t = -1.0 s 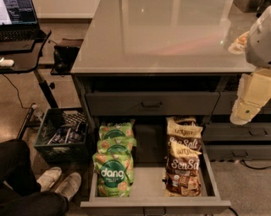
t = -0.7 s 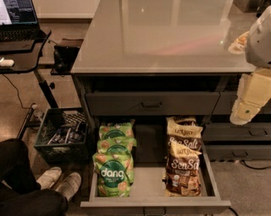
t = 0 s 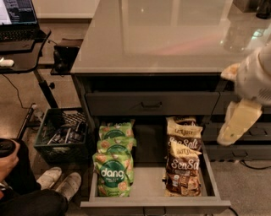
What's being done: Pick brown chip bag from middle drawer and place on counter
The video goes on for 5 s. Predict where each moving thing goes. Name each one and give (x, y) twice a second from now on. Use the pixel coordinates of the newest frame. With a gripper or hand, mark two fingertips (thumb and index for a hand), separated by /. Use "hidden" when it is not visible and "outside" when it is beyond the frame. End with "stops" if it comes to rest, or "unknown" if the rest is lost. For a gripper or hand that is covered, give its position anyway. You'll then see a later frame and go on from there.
robot gripper: (223, 142)/(222, 75) (216, 147)/(217, 87) (210, 153)/(211, 99) (208, 159)/(215, 109) (206, 167)/(219, 124) (203, 172)/(217, 130) (197, 174)/(213, 135) (191, 176)/(208, 141) (185, 178)/(204, 145) (182, 180)/(199, 148) (181, 178)/(196, 151)
human hand: (1, 140)/(13, 140) outside outside outside (0, 141)/(4, 141) outside outside outside outside outside outside

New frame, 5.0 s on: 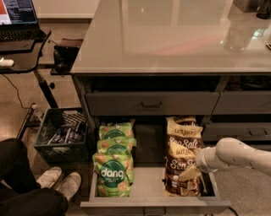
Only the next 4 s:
brown chip bag: (182, 170) (181, 171) (182, 171) (182, 172) (182, 172) (183, 172) (185, 169) (182, 162) (181, 153)
robot gripper: (181, 178)/(196, 151) (182, 172)/(190, 157) (182, 170)/(189, 159) (183, 172)/(189, 160) (184, 172)/(190, 160) (186, 171)/(191, 161) (187, 167)/(192, 158) (187, 161)/(193, 150) (188, 149)/(195, 136)

